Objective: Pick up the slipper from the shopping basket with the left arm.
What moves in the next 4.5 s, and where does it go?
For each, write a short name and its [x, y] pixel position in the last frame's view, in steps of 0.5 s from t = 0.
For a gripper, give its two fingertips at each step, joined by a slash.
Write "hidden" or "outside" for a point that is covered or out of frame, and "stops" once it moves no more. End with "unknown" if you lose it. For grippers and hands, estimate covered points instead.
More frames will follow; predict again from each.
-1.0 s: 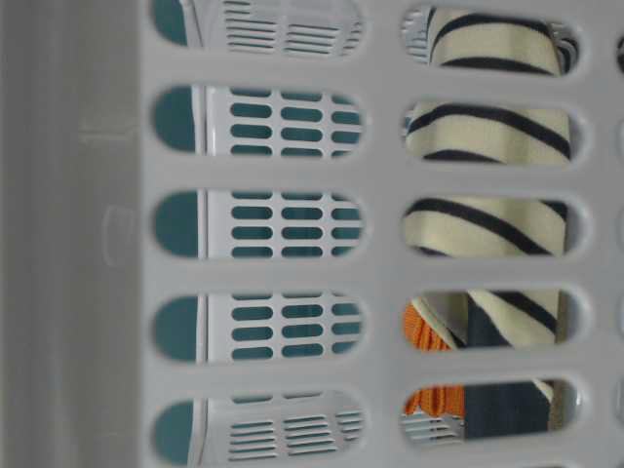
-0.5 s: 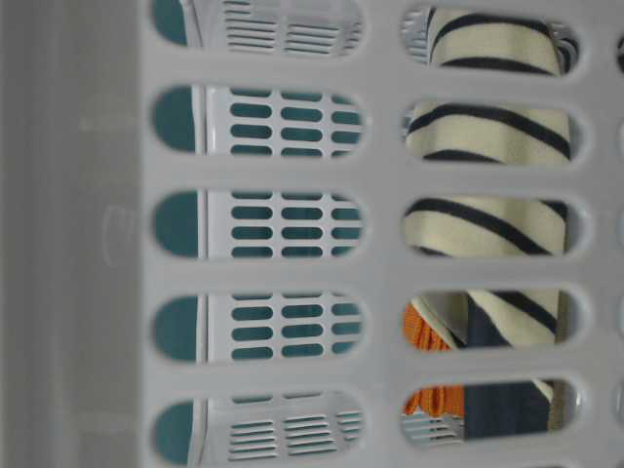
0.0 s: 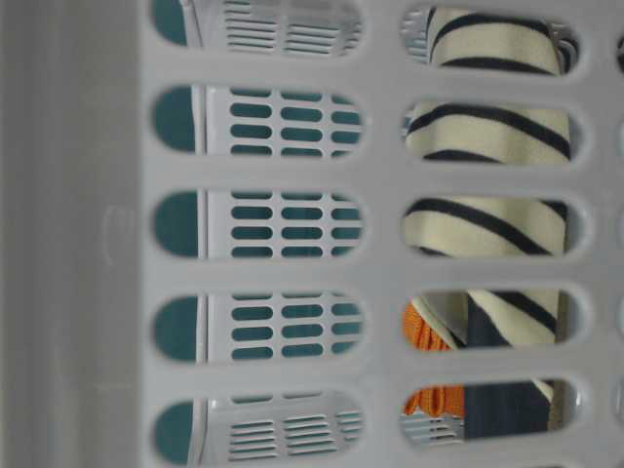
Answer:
cream slipper with navy stripes: [495, 224] [495, 224] [495, 224] [402, 223] [283, 221] [124, 277] [114, 282] stops
black two-finger gripper: outside [275, 187]/[228, 174] [428, 199]/[393, 177] [376, 204]/[352, 181] [267, 206]/[253, 186] outside outside outside outside outside

